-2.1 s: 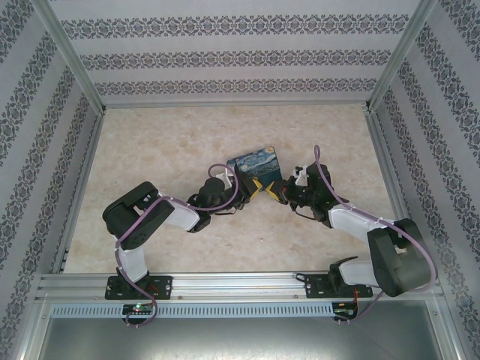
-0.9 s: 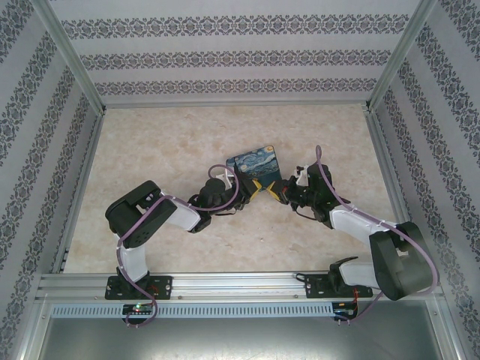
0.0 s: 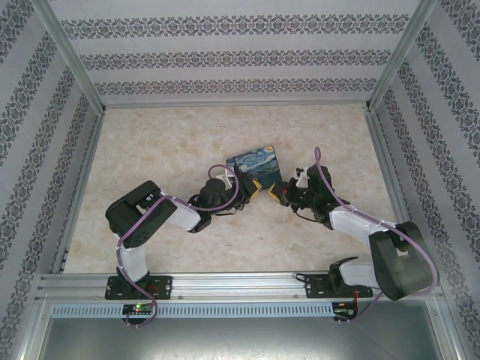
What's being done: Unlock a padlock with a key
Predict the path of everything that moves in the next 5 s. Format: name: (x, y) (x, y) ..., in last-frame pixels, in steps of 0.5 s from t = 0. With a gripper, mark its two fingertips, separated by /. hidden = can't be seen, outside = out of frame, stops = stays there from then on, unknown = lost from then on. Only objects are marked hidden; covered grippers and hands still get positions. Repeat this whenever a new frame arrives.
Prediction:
robot's right gripper: (269, 190)/(269, 190) (268, 191)/(268, 191) (267, 191)/(268, 191) (270, 193)/(270, 193) (269, 189)/(269, 189) (269, 188)/(269, 188) (270, 182)/(270, 183) (271, 180)/(271, 181) stops

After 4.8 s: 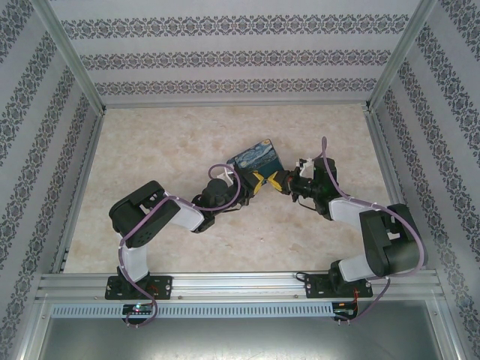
small blue padlock: (265, 182) (264, 180) (263, 179) (262, 178) (265, 181) (267, 187) (268, 190) stops
small metal key: (270, 184) (268, 183) (267, 182) (266, 182) (268, 184) (270, 190) (271, 193) stops
robot's left gripper: (263, 179)/(263, 177) (263, 179)/(263, 177) (262, 178)/(262, 176) (260, 177)/(260, 176) (261, 178)/(261, 177) (265, 185)/(265, 184) (265, 189)/(265, 188) stops
robot's right gripper: (269, 178)/(269, 178) (268, 178)/(268, 178) (266, 177)/(266, 177) (263, 175)/(263, 176) (264, 175)/(265, 177) (268, 177)/(271, 185) (273, 182)/(276, 189) (273, 186)/(274, 189) (269, 188)/(270, 189) (278, 181)/(280, 186) (276, 191)/(278, 196)

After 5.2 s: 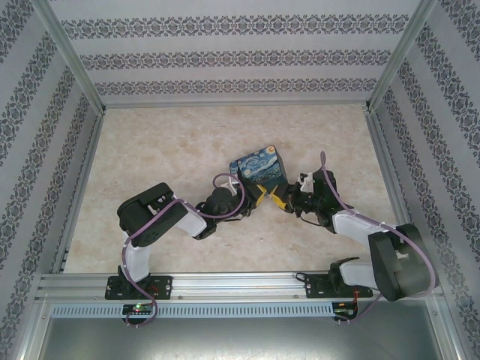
Starry Night patterned tin box: (258, 171) (257, 170) (257, 171) (257, 175) (258, 178) (257, 180) (254, 180) stops
small blue padlock: (268, 192) (266, 190) (264, 191) (262, 194) (261, 198) (259, 200) (256, 202) stops
small metal key: (270, 196) (269, 193) (267, 194) (265, 197) (263, 203) hidden hidden hidden (259, 205) stops
robot's left gripper: (265, 191)/(266, 190) (264, 189)/(264, 188) (264, 190)/(264, 189) (259, 193)/(260, 192) (257, 195)/(258, 194) (257, 197)/(258, 196) (257, 198)/(258, 197) (256, 197)/(257, 196) (257, 195)/(258, 194) (253, 200)/(255, 199) (249, 206)/(257, 198)
robot's right gripper: (271, 192)/(273, 197) (269, 190)/(269, 191) (270, 187)/(274, 194) (272, 199)/(279, 203) (267, 205)/(275, 202) (262, 209)/(271, 204) (259, 207)/(268, 202) (259, 204)/(260, 204) (259, 202)/(260, 202) (263, 198)/(273, 198) (262, 199)/(272, 202)

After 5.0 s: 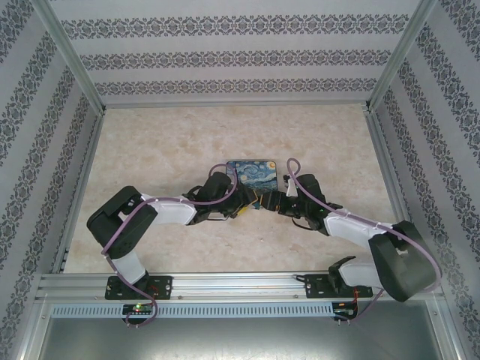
small blue padlock: (257, 204) (257, 201) (256, 198) (255, 198) (255, 197) (256, 197) (257, 196) (257, 196) (263, 187) (272, 183) (281, 194)
small metal key: (258, 209) (257, 207) (256, 205) (256, 205) (255, 205) (254, 205) (254, 204) (251, 204) (260, 194) (270, 187) (277, 198)
robot's left gripper: (249, 206)/(257, 198) (237, 202)/(255, 190) (222, 184)/(243, 174) (218, 187)/(240, 178) (219, 188)/(240, 178) (216, 182)/(239, 175) (213, 184)/(238, 182) (214, 184)/(240, 184) (220, 182)/(245, 182) (221, 182)/(247, 182) (216, 182)/(242, 182)
robot's right gripper: (261, 199)/(272, 202) (257, 184)/(267, 187) (258, 192)/(267, 194) (257, 198)/(265, 200) (256, 197)/(259, 198) (257, 197)/(257, 197) (258, 197)/(258, 197) (258, 196)/(259, 196) (266, 184)/(266, 184) (276, 180)/(276, 181) (288, 189)/(296, 198)

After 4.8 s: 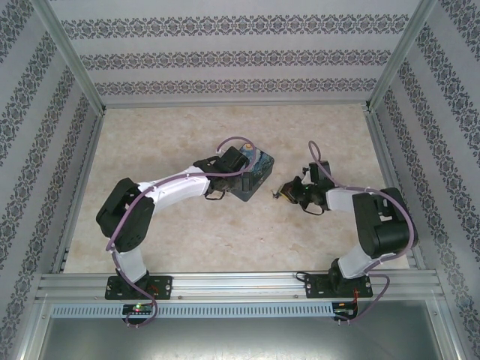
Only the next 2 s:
small blue padlock: (278, 193) (285, 195) (289, 196) stops
small metal key: (275, 196) (281, 199) (285, 201) stops
robot's left gripper: (221, 182)/(247, 182) (201, 169)/(228, 166) (144, 171)/(173, 169) (132, 173)/(158, 169) (140, 168)/(165, 167)
robot's right gripper: (282, 192)/(282, 192) (295, 179)/(309, 195) (325, 156)/(347, 170) (330, 160)/(355, 168) (314, 165)/(339, 167)

